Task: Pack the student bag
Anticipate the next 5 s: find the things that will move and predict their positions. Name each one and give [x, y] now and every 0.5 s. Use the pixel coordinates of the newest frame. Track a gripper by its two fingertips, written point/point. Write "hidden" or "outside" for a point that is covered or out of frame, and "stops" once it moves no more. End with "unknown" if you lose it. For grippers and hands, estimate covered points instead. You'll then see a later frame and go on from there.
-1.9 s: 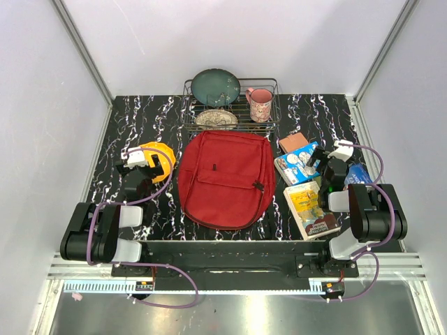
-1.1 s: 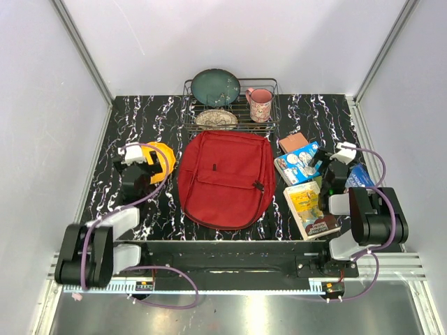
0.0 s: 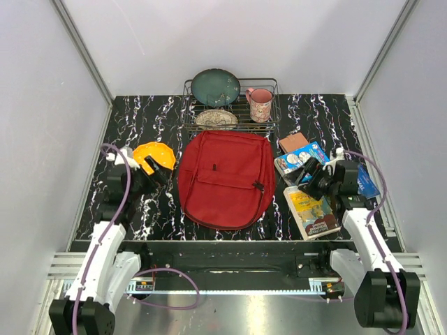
red backpack: [226, 179] [226, 179] [227, 179] [227, 180] [233, 180] [236, 181] stops
left gripper: [147, 156]/[172, 173] [171, 166]/[192, 186] [174, 166]/[193, 185] [178, 167]/[196, 186] [206, 172]/[219, 194] [239, 176]/[248, 196] [262, 180]/[266, 200] [264, 183]/[265, 204] [264, 187]/[265, 202] stops
right gripper: [287, 175]/[300, 188] [273, 183]/[286, 193] [268, 174]/[278, 181] [268, 172]/[273, 176] [273, 171]/[275, 174] [275, 173]/[276, 176] stops

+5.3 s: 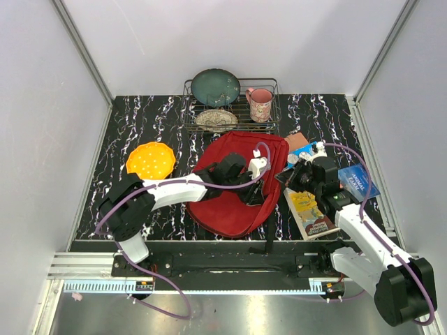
left gripper: [263, 190]/[263, 202] [260, 201]/[260, 205] [252, 207]/[253, 210] [242, 214]/[243, 217] [239, 223]/[240, 226] [239, 231]/[241, 234] [250, 233]/[251, 235] [244, 230]/[245, 232] [229, 226]/[230, 228] stops
right gripper: [275, 175]/[276, 177] [275, 176]/[276, 178] [275, 176]/[276, 178] [276, 177]/[278, 180] [277, 186]/[284, 192] [276, 196]/[286, 206] [271, 209]/[277, 215] [273, 203]/[275, 206] [276, 195]/[279, 199] [273, 192]/[281, 199] [262, 198]/[272, 206]

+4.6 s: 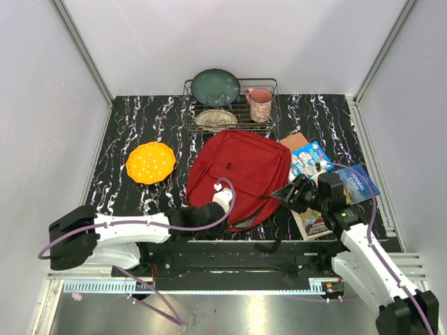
red backpack: [238, 180] [239, 180] [239, 181] [239, 181] [238, 180] [239, 181] [243, 180] [240, 185] [236, 192] [224, 189] [225, 186]
left gripper: [227, 227]/[228, 229] [230, 228]/[231, 230] [232, 230]/[233, 232] [232, 229]/[233, 231] [232, 227]/[234, 229] [227, 222]/[229, 224] [211, 207]/[213, 210] [212, 212]/[214, 215] [220, 224]/[221, 227] [227, 222]/[228, 224] [231, 219]/[232, 222]
right gripper: [271, 193]/[280, 201] [259, 199]/[270, 208] [252, 202]/[263, 213] [248, 213]/[258, 222] [243, 215]/[249, 221] [251, 207]/[255, 212] [259, 199]/[261, 202] [252, 190]/[254, 193] [242, 181]/[244, 183] [236, 174]/[238, 177] [239, 183]/[241, 186]

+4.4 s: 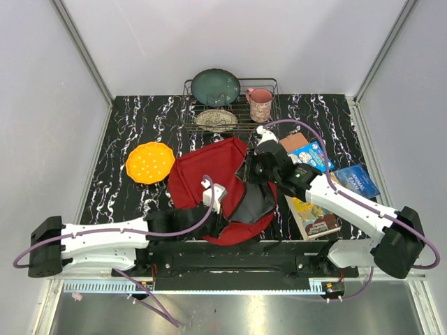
red backpack: [223, 189] [225, 187] [226, 184] [228, 182] [232, 181] [236, 181] [235, 182] [232, 183] stops
left gripper: [226, 222]/[228, 225] [230, 220]/[231, 222] [234, 217]/[235, 220] [235, 215]/[236, 218] [223, 210]/[224, 213] [212, 205]/[212, 208] [203, 192]/[207, 211] [206, 182]/[227, 214] [223, 182]/[247, 212] [248, 186]/[260, 213] [282, 187]/[285, 212]
right gripper: [235, 173]/[237, 176] [239, 182]/[241, 185] [242, 191]/[244, 194] [246, 197]/[248, 200] [249, 192]/[251, 195] [253, 187]/[254, 189] [249, 181]/[250, 183] [245, 177]/[247, 179] [258, 179]/[262, 183] [285, 183]/[295, 192] [314, 183]/[326, 196]

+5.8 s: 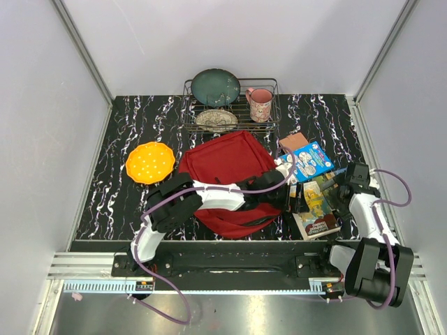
yellow and brown paperback book: [312, 210] [306, 210] [301, 209] [297, 208] [295, 207] [295, 207] [293, 202] [293, 201] [292, 199] [290, 189] [287, 178]
left gripper: [302, 184]/[308, 210] [299, 184]/[304, 210] [293, 186]/[296, 207] [285, 190]/[288, 202] [284, 193]/[287, 201] [283, 192]/[287, 200] [282, 190]/[285, 196] [282, 191]/[286, 197] [281, 189]/[285, 196] [271, 180]/[282, 192] [262, 171]/[279, 188]
right gripper: [321, 188]/[335, 208] [316, 192]/[330, 214] [310, 197]/[324, 218] [304, 200]/[318, 219] [301, 199]/[316, 218] [302, 197]/[315, 217] [299, 193]/[312, 210] [298, 195]/[310, 208] [299, 198]/[306, 203] [297, 187]/[302, 192] [294, 177]/[298, 181]

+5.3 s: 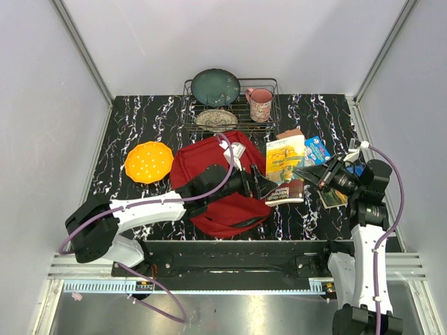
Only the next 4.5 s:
yellow and brown paperback book: [285, 171] [285, 167] [283, 167] [280, 168] [273, 170] [262, 174] [255, 178] [255, 183] stops
left gripper: [256, 165]/[277, 185] [271, 174]/[275, 178] [275, 169]/[273, 173] [274, 167]/[273, 170] [271, 165]/[271, 168] [263, 167]/[262, 170] [258, 171]/[257, 174] [259, 176]/[258, 178] [259, 177]/[258, 179] [253, 171]/[250, 175]
right gripper: [293, 170]/[295, 173] [292, 167]/[294, 170] [291, 168]/[293, 171] [288, 169]/[290, 171] [285, 170]/[287, 173] [281, 173]/[284, 179] [275, 176]/[280, 182] [268, 183]/[272, 188] [261, 189]/[265, 192] [261, 189]/[263, 192]

